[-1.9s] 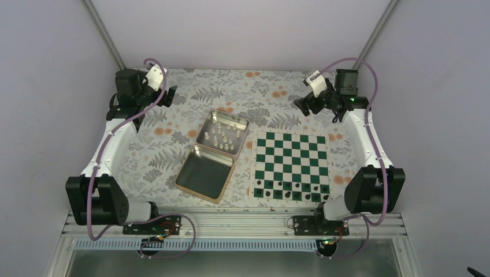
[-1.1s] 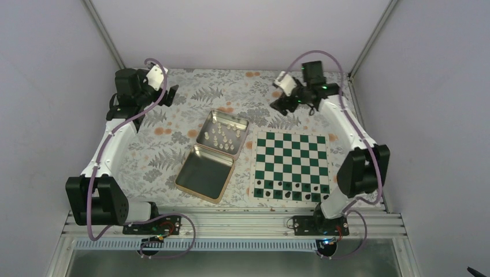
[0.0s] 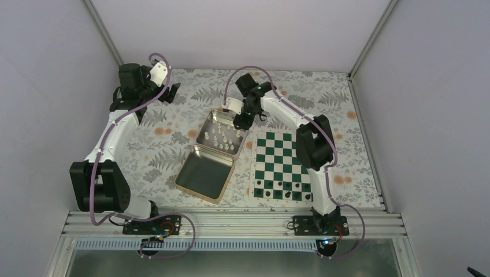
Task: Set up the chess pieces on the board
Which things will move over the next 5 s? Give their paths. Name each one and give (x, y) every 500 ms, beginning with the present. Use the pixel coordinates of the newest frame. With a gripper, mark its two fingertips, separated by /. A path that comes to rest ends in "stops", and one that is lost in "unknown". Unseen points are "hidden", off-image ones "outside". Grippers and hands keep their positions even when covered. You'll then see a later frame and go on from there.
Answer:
white chess piece: (238, 133) (238, 133) (238, 133) hidden hidden hidden hidden (287, 137) hidden (287, 136) (287, 136)
robot's right gripper: (236, 129)/(240, 118) (235, 133)/(238, 125) (236, 133)/(239, 127) (237, 134)/(238, 132) (236, 130)/(237, 128) (266, 113)/(267, 111) (282, 134)/(283, 133) (287, 133)/(288, 132) stops

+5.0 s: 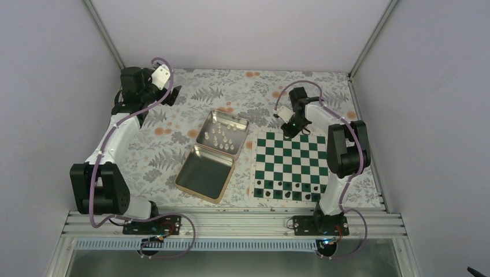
robot's right gripper: (286, 135)/(289, 132) (283, 119)/(289, 114) (235, 116)/(238, 109) (230, 124)/(233, 118) (228, 140)/(230, 135) (226, 144)/(228, 139) (225, 146)/(227, 140) stops

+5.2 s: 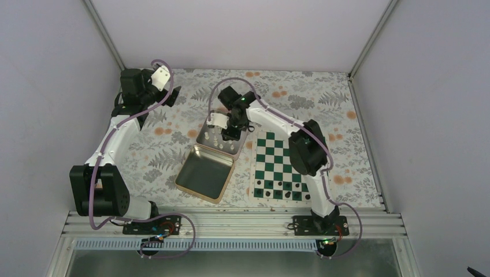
robot's right gripper: (225, 140)/(225, 138) (255, 116)/(256, 114) (258, 132)/(259, 130) (260, 133)/(261, 132) (261, 134)/(262, 132) (260, 136)/(263, 131) (249, 116)/(253, 109) (221, 128)/(223, 120) (225, 130)/(227, 123) (228, 129)/(231, 122) (228, 127)/(231, 121)

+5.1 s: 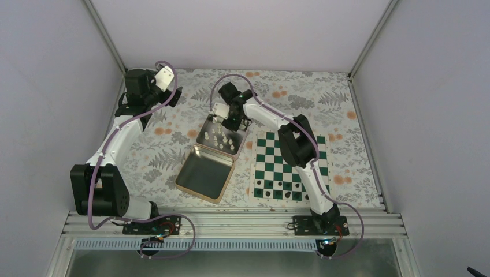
robot's right gripper: (228, 128)/(231, 122) (229, 127)/(231, 123) (227, 122)/(228, 121) (266, 105)/(266, 104) (272, 128)/(273, 127) (270, 134)/(271, 133) (271, 134)/(272, 133) (270, 135)/(273, 132) (259, 113)/(264, 107) (227, 124)/(229, 118) (224, 126)/(227, 120)

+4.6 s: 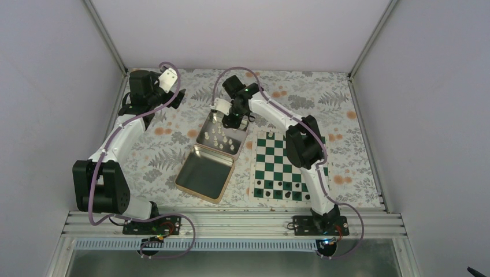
robot's right gripper: (226, 127)/(228, 121) (224, 127)/(227, 121) (219, 126)/(222, 119) (218, 127)/(220, 121) (218, 129)/(221, 123) (218, 126)/(219, 124) (220, 116)/(221, 114) (286, 106)/(288, 105) (317, 138)/(319, 137) (319, 142)/(321, 141) (323, 136)/(325, 135)

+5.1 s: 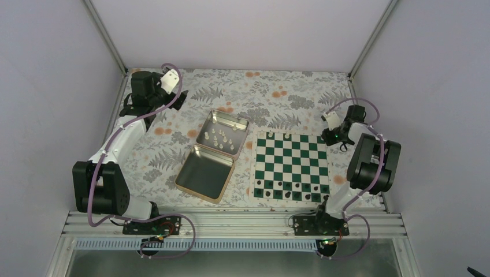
robot's right gripper: (323, 136)/(325, 136) (321, 137)/(323, 137) (319, 138)/(325, 136) (301, 104)/(308, 98) (236, 119)/(239, 113) (233, 125)/(236, 119) (233, 129)/(236, 123) (233, 130)/(235, 124) (233, 128)/(234, 126) (233, 118)/(234, 117) (276, 98)/(277, 96)

